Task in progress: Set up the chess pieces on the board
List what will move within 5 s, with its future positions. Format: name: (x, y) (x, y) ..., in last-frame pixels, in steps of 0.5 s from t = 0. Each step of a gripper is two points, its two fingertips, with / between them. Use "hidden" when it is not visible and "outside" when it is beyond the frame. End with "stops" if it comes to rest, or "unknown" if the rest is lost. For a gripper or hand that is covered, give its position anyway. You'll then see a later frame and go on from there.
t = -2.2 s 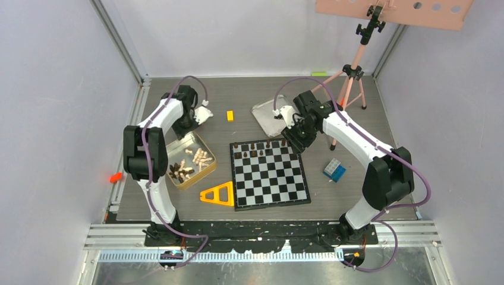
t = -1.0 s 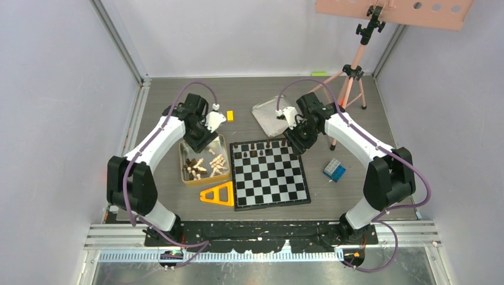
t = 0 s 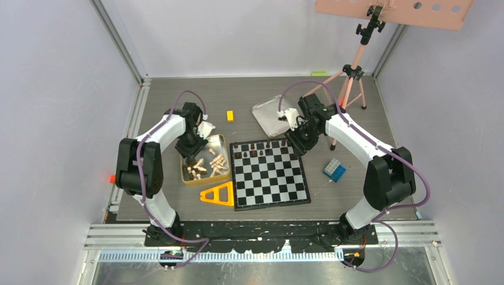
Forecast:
dark brown chess piece: (193, 162) (193, 162) hidden (243, 135) (242, 142) (244, 145) stops
robot's left gripper: (185, 157)/(191, 162) (186, 160)/(187, 161) (193, 136)/(195, 137) (238, 128)/(240, 130) (242, 142)/(243, 143) (244, 143)/(245, 145) (244, 146)/(245, 148) (243, 144)/(247, 149) (233, 136)/(239, 142) (193, 150)/(201, 158) (188, 154)/(194, 159)
robot's right gripper: (296, 156)/(301, 150) (296, 156)/(301, 151) (298, 156)/(303, 151) (303, 151)/(309, 148) (304, 151)/(310, 147) (304, 152)/(310, 148) (304, 152)/(310, 148) (304, 152)/(310, 148) (304, 152)/(310, 149) (310, 141)/(320, 136) (310, 143)/(318, 139)

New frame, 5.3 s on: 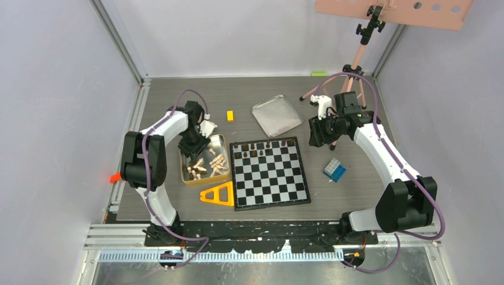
robot's left gripper: (188, 157)/(194, 161) (189, 162)/(191, 164) (190, 148)/(193, 150) (219, 141)/(221, 142) (259, 141)/(260, 139) (264, 128)/(265, 126) (267, 130)/(268, 128) (268, 130)/(269, 128) (268, 130)/(269, 128) (268, 137)/(269, 134) (264, 146)/(267, 141)
robot's right gripper: (310, 143)/(318, 140) (310, 144)/(318, 140) (307, 142)/(313, 139) (280, 137)/(286, 132) (264, 149)/(271, 139) (263, 140)/(272, 131) (261, 133)/(269, 127) (263, 131)/(268, 128) (264, 131)/(268, 128) (267, 137)/(270, 135) (275, 144)/(275, 143)

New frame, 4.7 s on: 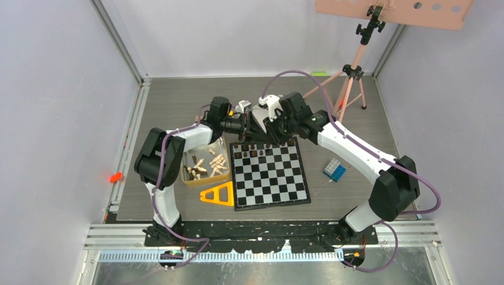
robot's left gripper: (267, 142)/(269, 138) (262, 147)/(265, 143) (241, 148)/(246, 149) (221, 147)/(227, 150) (220, 147)/(226, 151) (219, 147)/(226, 151) (236, 144)/(241, 147) (255, 140)/(258, 139) (259, 142)/(262, 140) stops
robot's right gripper: (268, 140)/(271, 139) (280, 144)/(281, 143) (275, 156)/(280, 150) (269, 162)/(275, 155) (268, 160)/(273, 154) (270, 160)/(272, 157) (267, 152)/(269, 149) (263, 148)/(265, 145) stops

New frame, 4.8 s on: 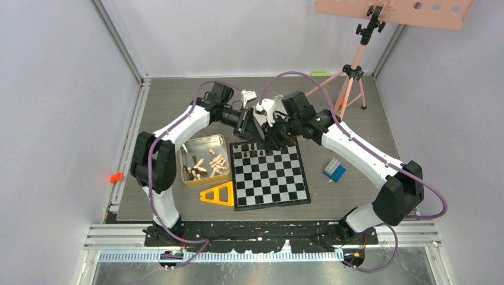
dark brown chess pawn: hidden hidden (260, 137) (266, 146) (269, 151) stops
robot's left gripper: (262, 142)/(263, 141) (263, 143)/(264, 142) (259, 134)/(260, 135) (267, 144)/(269, 145) (269, 149)/(270, 151) (269, 149)/(270, 151) (271, 148)/(272, 150) (270, 150)/(271, 152) stops
robot's right gripper: (263, 147)/(265, 144) (264, 147)/(266, 144) (282, 141)/(291, 131) (305, 138)/(317, 132) stops

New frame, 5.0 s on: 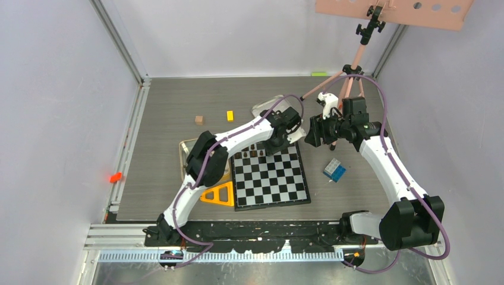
robot's left gripper: (268, 151)/(270, 155) (259, 139)/(263, 145) (196, 146)/(203, 151) (187, 153)/(195, 157) (190, 158)/(197, 160) (191, 159)/(196, 161) (193, 158)/(195, 159) (232, 143)/(233, 145) (258, 148)/(259, 150) stops
robot's right gripper: (306, 140)/(317, 135) (306, 140)/(317, 135) (306, 140)/(316, 135) (305, 141)/(316, 136) (305, 141)/(316, 136) (305, 141)/(315, 136) (304, 142)/(314, 137) (281, 140)/(289, 134) (264, 141)/(269, 139) (258, 144)/(262, 143) (255, 146)/(257, 146)

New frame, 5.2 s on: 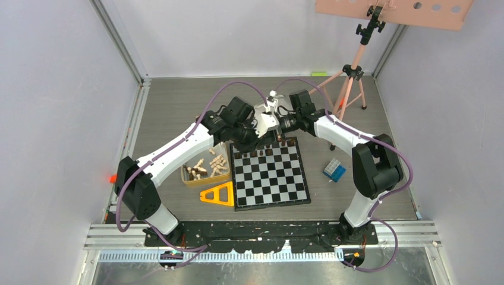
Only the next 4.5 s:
robot's left gripper: (254, 148)/(255, 150) (255, 143)/(258, 149) (251, 133)/(257, 143) (260, 123)/(264, 129) (265, 123)/(267, 127) (266, 123)/(268, 126) (268, 124)/(269, 126) (269, 127)/(269, 127) (270, 129)/(271, 130) (273, 143)/(273, 145)
robot's right gripper: (255, 146)/(256, 146) (258, 143)/(258, 144) (270, 136)/(271, 137) (272, 129)/(273, 129) (272, 126)/(272, 126) (273, 123)/(273, 123) (273, 122)/(273, 123) (274, 123)/(276, 125) (300, 122)/(306, 122) (315, 129)/(324, 128)

